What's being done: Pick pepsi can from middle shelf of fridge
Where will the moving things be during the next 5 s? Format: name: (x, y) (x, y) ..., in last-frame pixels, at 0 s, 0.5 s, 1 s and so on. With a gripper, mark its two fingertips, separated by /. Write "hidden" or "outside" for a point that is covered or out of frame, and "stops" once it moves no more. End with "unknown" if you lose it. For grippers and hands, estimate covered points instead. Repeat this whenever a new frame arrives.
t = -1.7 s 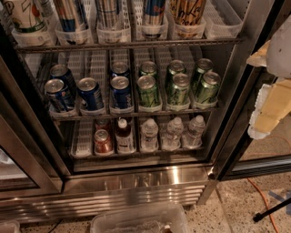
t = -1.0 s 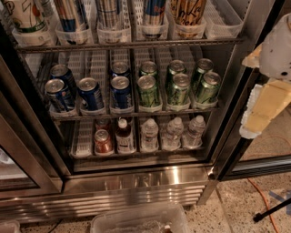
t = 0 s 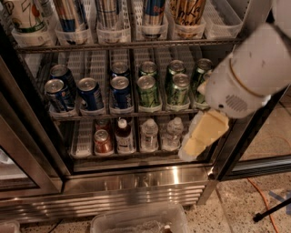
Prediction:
robot gripper: (183, 157)/(198, 89) (181, 175)/(199, 106) (179, 192)/(200, 122) (170, 186)/(197, 119) (151, 177)/(187, 114) (139, 162)/(180, 102) (128, 155)/(166, 94) (126, 154)/(166, 95) (122, 151)/(165, 99) (124, 146)/(173, 104) (107, 141)/(158, 97)

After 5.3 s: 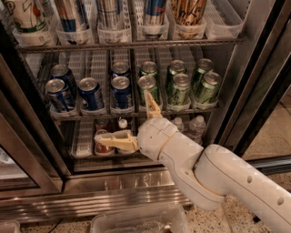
robot gripper: (95, 138)/(146, 91) (90, 140)/(143, 95) (68, 147)/(127, 103) (59, 149)/(122, 109) (64, 148)/(125, 110) (69, 151)/(125, 109) (72, 152)/(125, 108) (73, 151)/(128, 109) (79, 150)/(133, 109) (85, 146)/(136, 109) (89, 140)/(133, 109)

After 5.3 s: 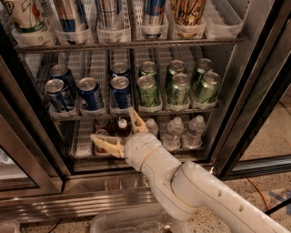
robot gripper: (91, 137)/(131, 109) (95, 131)/(126, 111) (96, 129)/(123, 111) (93, 127)/(121, 108) (90, 125)/(118, 105) (87, 122)/(115, 102) (84, 118)/(112, 99) (82, 114)/(109, 95) (79, 110)/(106, 91) (77, 107)/(105, 89) (75, 104)/(104, 86)

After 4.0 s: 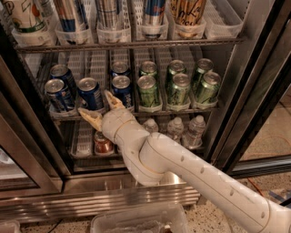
blue Pepsi can: (90, 95) (90, 95) (90, 95) (90, 94) (90, 93) (89, 91) (88, 87) (85, 80) (86, 87) (94, 96) (101, 106)
robot gripper: (79, 110)/(106, 91) (77, 107)/(105, 89) (75, 104)/(104, 86) (74, 101)/(102, 84) (74, 100)/(101, 83) (75, 98)/(100, 82) (74, 95)/(97, 77) (71, 91)/(94, 69) (71, 98)/(94, 75) (80, 110)/(101, 83) (89, 121)/(109, 92)

